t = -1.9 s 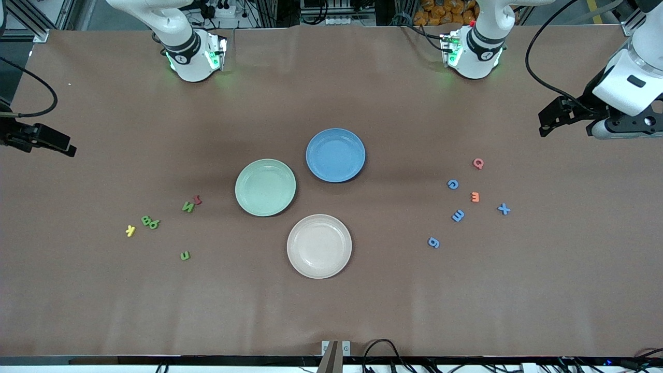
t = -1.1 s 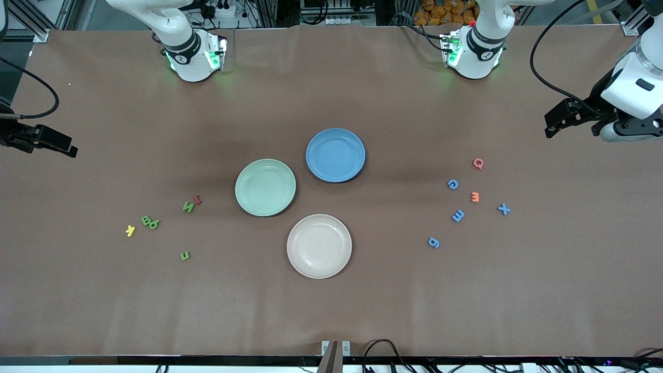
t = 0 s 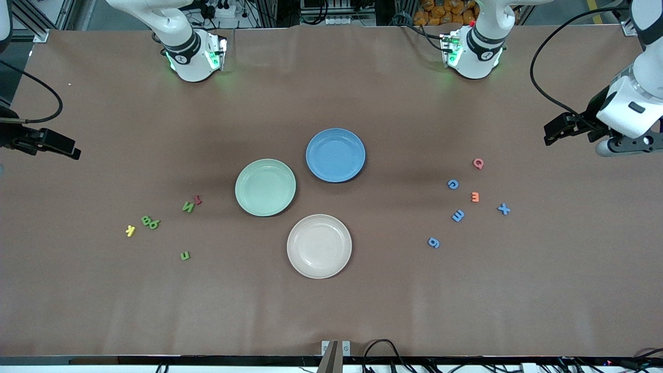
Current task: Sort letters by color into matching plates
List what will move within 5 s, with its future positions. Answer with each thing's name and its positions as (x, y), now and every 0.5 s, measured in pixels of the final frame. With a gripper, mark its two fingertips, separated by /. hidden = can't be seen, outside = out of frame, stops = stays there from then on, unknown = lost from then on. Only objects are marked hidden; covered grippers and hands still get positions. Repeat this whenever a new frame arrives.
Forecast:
robot's left gripper: (547, 143)/(587, 139) (537, 156)/(573, 152) (524, 163)/(559, 161) (516, 169)/(548, 166) (514, 176)/(544, 173) (516, 183)/(539, 184) (518, 186)/(543, 190) (510, 186)/(537, 194) (508, 189)/(533, 201) (508, 192)/(528, 204) (505, 196)/(523, 208)
robot's right gripper: (39, 152)/(78, 155) (45, 159)/(83, 164) (78, 180)/(111, 188) (104, 191)/(131, 204) (131, 206)/(152, 223) (144, 208)/(165, 225) (154, 209)/(173, 225) (167, 212)/(186, 226) (176, 208)/(195, 222) (176, 206)/(196, 219) (176, 203)/(195, 216)

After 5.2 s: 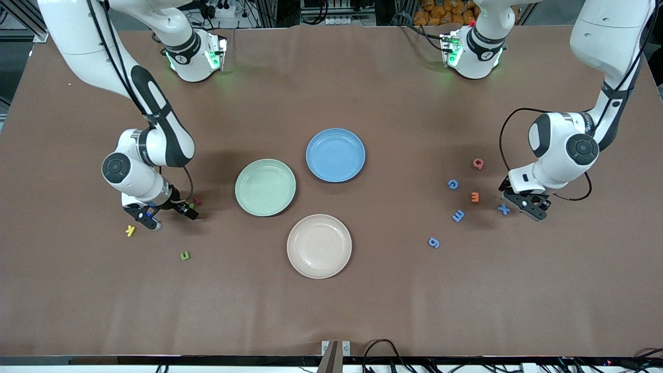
green letter N: (187, 207) hidden hidden hidden hidden hidden hidden hidden (243, 196) (247, 195) (251, 193)
blue letter X: (503, 209) (503, 210) (503, 210) (503, 211) (502, 212) (494, 213) (477, 210) (464, 208) hidden hidden hidden
robot's left gripper: (503, 198)/(522, 210) (501, 203)/(519, 214) (500, 204)/(516, 214) (501, 208)/(510, 213) (500, 210)/(508, 215) (493, 210)/(502, 216) (474, 207)/(483, 213) (454, 203)/(463, 208) (430, 195)/(440, 199) (410, 186)/(419, 188) (389, 177)/(399, 179)
robot's right gripper: (176, 202)/(195, 216) (179, 203)/(194, 214) (181, 203)/(194, 212) (185, 204)/(194, 210) (187, 204)/(194, 209) (184, 202)/(191, 206) (186, 202)/(194, 206) (212, 198)/(221, 202) (237, 193)/(245, 197) (235, 190)/(253, 201) (226, 192)/(250, 203)

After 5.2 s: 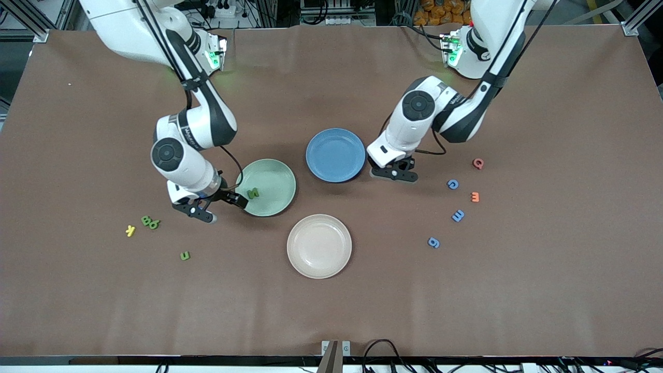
robot's left gripper: (378, 171)/(388, 173) (364, 164)/(374, 165) (351, 158)/(360, 158) (345, 158)/(357, 158) (339, 158)/(366, 158) (349, 172)/(377, 171) (379, 193)/(408, 191) (404, 200)/(434, 202) (415, 212)/(445, 214) (414, 222)/(443, 228) (426, 226)/(454, 236)
robot's right gripper: (218, 196)/(242, 205) (194, 209)/(222, 205) (165, 220)/(190, 204) (145, 223)/(166, 203) (129, 224)/(151, 203) (133, 227)/(154, 207) (135, 229)/(156, 209) stops

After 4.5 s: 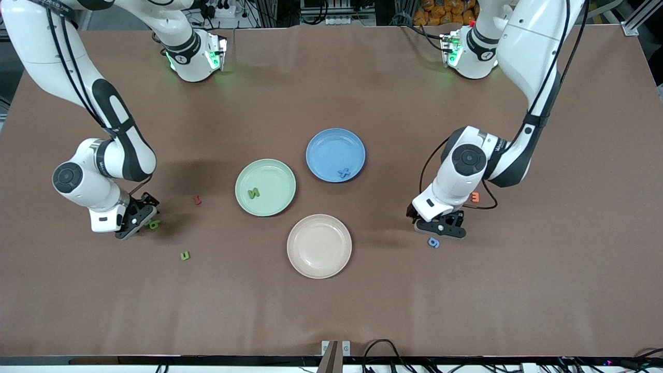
green letter B: (146, 221) (146, 221) (146, 221) (146, 223) (146, 223) (144, 221) (138, 218) (151, 214) hidden hidden (239, 196)
robot's left gripper: (414, 222)/(443, 228) (426, 226)/(454, 236) (426, 227)/(451, 236) (423, 227)/(446, 236) (422, 229)/(443, 238) (425, 231)/(446, 240) (423, 232)/(443, 241) stops
robot's right gripper: (138, 229)/(156, 212) (139, 228)/(154, 214) (141, 227)/(153, 216) (143, 225)/(150, 218) (143, 225)/(149, 219) (140, 224)/(147, 218) (135, 220)/(142, 214) (154, 214)/(162, 211) (184, 211)/(192, 210) (208, 204)/(216, 205) (233, 196)/(241, 198)

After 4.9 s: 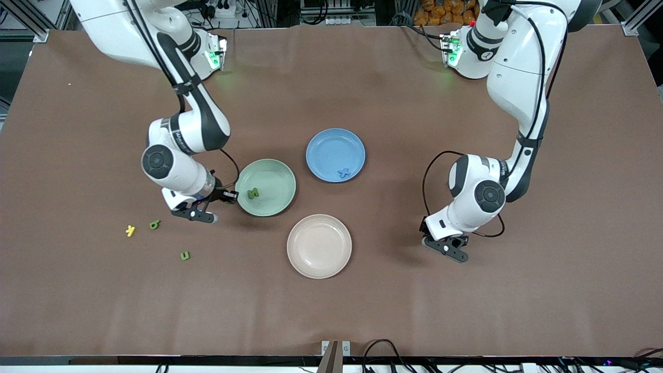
green letter B: (234, 197) (250, 194) (262, 196) stops
robot's left gripper: (424, 236)/(441, 244) (425, 237)/(440, 244) (428, 239)/(438, 244) (427, 239)/(437, 243) (420, 235)/(430, 239) (411, 229)/(421, 233) (388, 218)/(398, 220) (358, 196)/(368, 196) (332, 172)/(343, 170) (326, 160)/(336, 157) (326, 154)/(336, 151)
robot's right gripper: (226, 199)/(234, 200) (248, 192)/(256, 194) (250, 190)/(264, 194) (230, 195)/(255, 201) (189, 205)/(214, 214) (154, 212)/(178, 225) (125, 215)/(146, 232) (124, 215)/(144, 232) (121, 216)/(140, 233) (121, 216)/(133, 238) (134, 217)/(139, 243)

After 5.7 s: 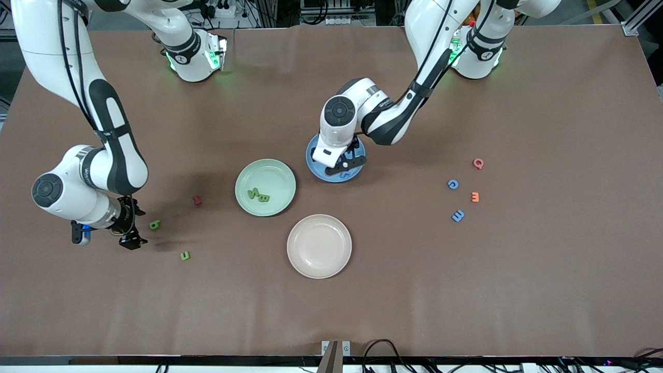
robot's left gripper: (321, 159)/(345, 151) (336, 166)/(361, 159) (365, 173)/(391, 169) (394, 180)/(421, 177) (419, 184)/(447, 182) (426, 183)/(453, 181) (435, 181)/(462, 181) (440, 182)/(466, 182) (442, 182)/(466, 183) stops
robot's right gripper: (142, 215)/(144, 241) (145, 215)/(146, 240) (148, 214)/(149, 240) (150, 216)/(152, 240) (154, 220)/(156, 236) (155, 222)/(156, 234) (155, 224)/(156, 231) (156, 224)/(159, 230) (159, 224)/(164, 229) (170, 226)/(176, 230) (189, 224)/(197, 226)

